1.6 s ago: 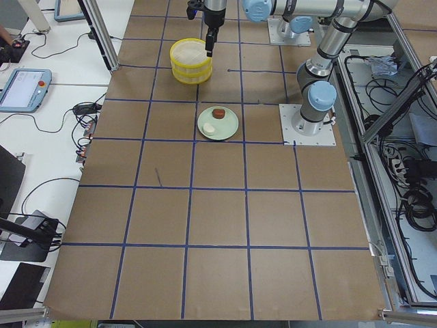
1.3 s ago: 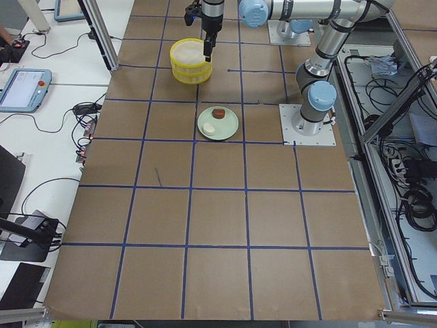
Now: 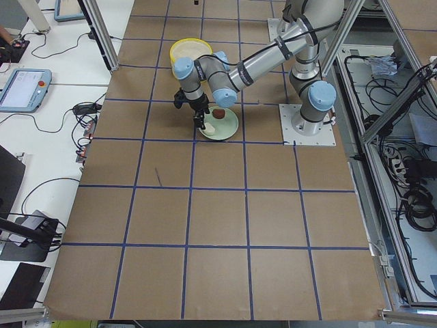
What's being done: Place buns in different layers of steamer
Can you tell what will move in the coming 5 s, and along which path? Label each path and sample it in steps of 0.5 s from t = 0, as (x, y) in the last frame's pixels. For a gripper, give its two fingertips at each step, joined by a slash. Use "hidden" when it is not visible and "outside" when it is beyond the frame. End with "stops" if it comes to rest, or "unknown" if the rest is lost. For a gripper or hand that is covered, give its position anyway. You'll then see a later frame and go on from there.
white bun: (209, 128) (209, 128) (203, 122) (192, 111) (184, 99) (185, 84) (186, 68) (186, 59) hidden hidden (189, 72)
yellow steamer layer: (190, 57) (190, 57) (190, 55) (190, 52) (191, 46) (193, 34) (194, 21) (194, 15) (192, 18) (189, 21) (187, 40)
right gripper: (202, 129)/(203, 123) (205, 132)/(206, 125) (201, 126)/(202, 119) (190, 114)/(191, 108) (183, 100)/(184, 95) (185, 85)/(186, 80) (187, 69)/(188, 64) (189, 66)/(189, 61) (190, 79)/(191, 73) (192, 92)/(193, 86) (204, 110)/(204, 104)
left gripper: (196, 5)/(196, 1) (191, 32)/(191, 28) (189, 42)/(189, 37) (190, 38)/(190, 34) (190, 35)/(190, 32) outside outside outside outside (190, 10)/(190, 7) (189, 28)/(189, 25)

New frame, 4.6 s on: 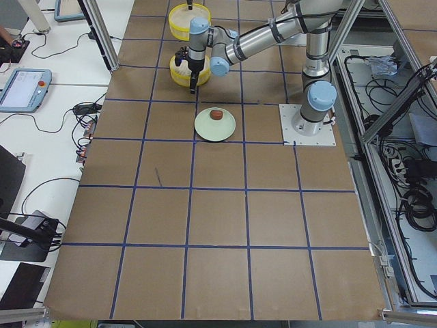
brown bun: (216, 114) (216, 114) (216, 114) (216, 116) (211, 111) (203, 100) (194, 90) (191, 74) (189, 61) (188, 53) (187, 45)
yellow steamer layer: (189, 22) (186, 43) (188, 53) (190, 56) stops
right gripper: (193, 94)/(193, 87) (206, 113)/(206, 107) (210, 119)/(211, 112) (212, 119)/(213, 113) (208, 112)/(209, 107) (200, 101)/(201, 96) (192, 90)/(193, 85) (189, 74)/(190, 70) (186, 62)/(188, 57) (185, 57)/(187, 52) (185, 53)/(187, 47)
left gripper: (190, 10)/(190, 7) (189, 31)/(189, 28) (192, 40)/(192, 36) (193, 43)/(193, 39) (193, 43)/(192, 38) (192, 41)/(192, 36) (192, 40)/(192, 35) outside outside outside outside

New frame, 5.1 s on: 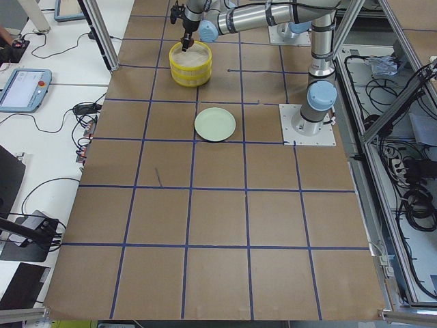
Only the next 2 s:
brown bun: (187, 42) (184, 50) (182, 57) (180, 64) (180, 64)
right gripper: (184, 51)/(186, 45) (184, 52)/(185, 46) (183, 53)/(184, 47) (186, 53)/(186, 48) (204, 51)/(203, 46)

